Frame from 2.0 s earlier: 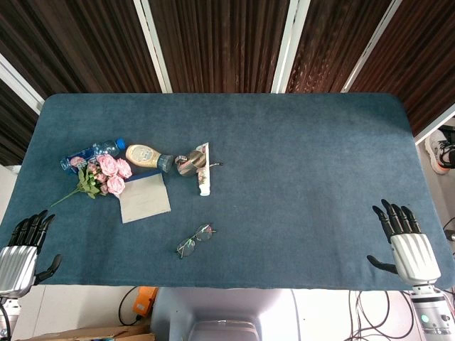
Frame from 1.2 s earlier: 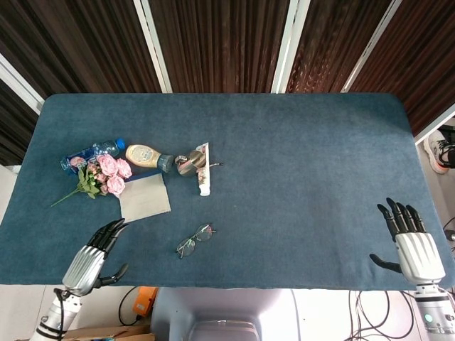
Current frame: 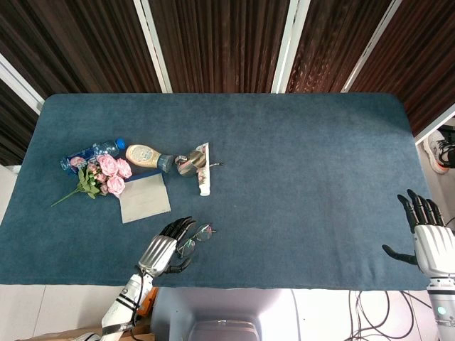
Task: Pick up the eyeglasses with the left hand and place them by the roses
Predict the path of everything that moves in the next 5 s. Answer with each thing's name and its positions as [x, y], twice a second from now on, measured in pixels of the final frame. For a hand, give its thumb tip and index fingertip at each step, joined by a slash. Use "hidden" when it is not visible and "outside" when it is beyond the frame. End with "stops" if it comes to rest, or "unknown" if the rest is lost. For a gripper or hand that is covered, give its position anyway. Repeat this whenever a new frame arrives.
wire-rimmed eyeglasses: [196, 241] [196, 241] [196, 240] [193, 236] [192, 235] [192, 235] [192, 236] [189, 229] [165, 204] [149, 189] [144, 186]
left robot hand: [191, 259]/[196, 222] [196, 260]/[201, 223] [197, 255]/[201, 220] [186, 244]/[187, 209] [185, 239]/[187, 213] [192, 236]/[194, 224] [191, 233]/[192, 228] [187, 228]/[187, 224] [164, 204]/[164, 201] [148, 190]/[147, 187] [141, 186]/[140, 184]

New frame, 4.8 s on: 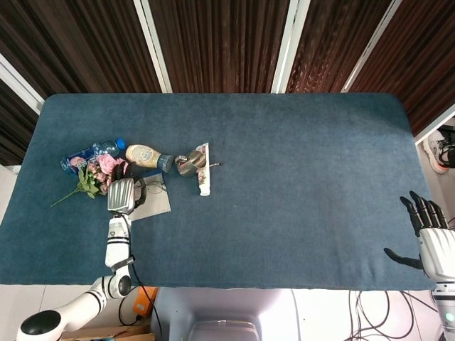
wire-rimmed eyeglasses: [146, 187] [140, 184] [138, 185] [137, 182] [137, 183] stops
left robot hand: [144, 188]/[144, 185] [136, 185]/[135, 182] [135, 185]/[134, 182] [133, 183]/[132, 179] [134, 184]/[132, 177] [140, 186]/[137, 166] [145, 202]/[145, 179] [146, 219]/[149, 199] [145, 220]/[148, 200] stops
right robot hand: [385, 249]/[401, 197] [382, 251]/[397, 198] [382, 251]/[397, 198] [382, 251]/[397, 199] [382, 252]/[396, 199] [381, 253]/[395, 200] [380, 255]/[392, 202] stops

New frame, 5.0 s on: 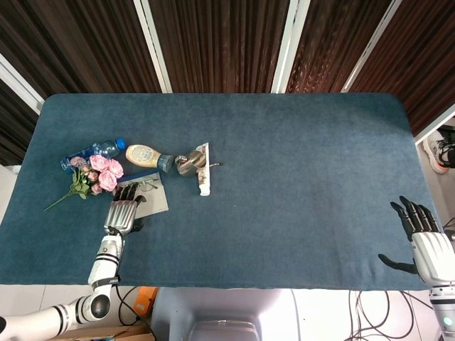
wire-rimmed eyeglasses: [139, 185] [136, 183] [134, 180] [133, 181] [135, 185] [139, 192] [146, 208] hidden hidden hidden hidden
blue folding glasses case: [141, 196] [137, 194] [134, 190] [134, 186] [137, 188] [139, 191] [145, 208] stops
left robot hand: [142, 220]/[146, 200] [137, 219]/[141, 199] [133, 216]/[137, 198] [132, 208]/[133, 198] [135, 203]/[135, 197] [134, 202]/[134, 198] [133, 214]/[134, 208] [137, 213]/[139, 205] [140, 209]/[140, 201] [138, 207]/[141, 192] [141, 204]/[142, 181]
right robot hand: [379, 256]/[391, 202] [379, 256]/[391, 203] [378, 256]/[390, 203] [378, 256]/[391, 203] [378, 256]/[390, 203] [377, 257]/[387, 205] [373, 259]/[382, 206] [374, 258]/[384, 206] stops

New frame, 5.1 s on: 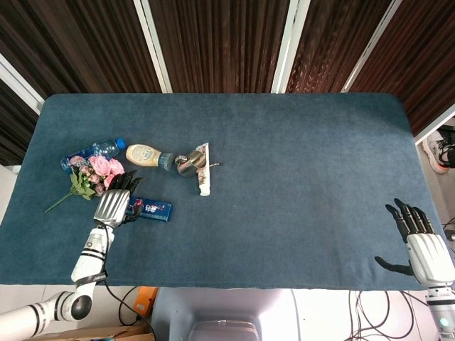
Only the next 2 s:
left robot hand: [141, 204]/[143, 178] [141, 214]/[145, 188] [141, 215]/[146, 193] [140, 216]/[144, 183] [74, 239]/[67, 202]
right robot hand: [376, 258]/[386, 205] [376, 258]/[386, 206] [376, 259]/[386, 206] [375, 259]/[385, 206] [370, 260]/[377, 208]

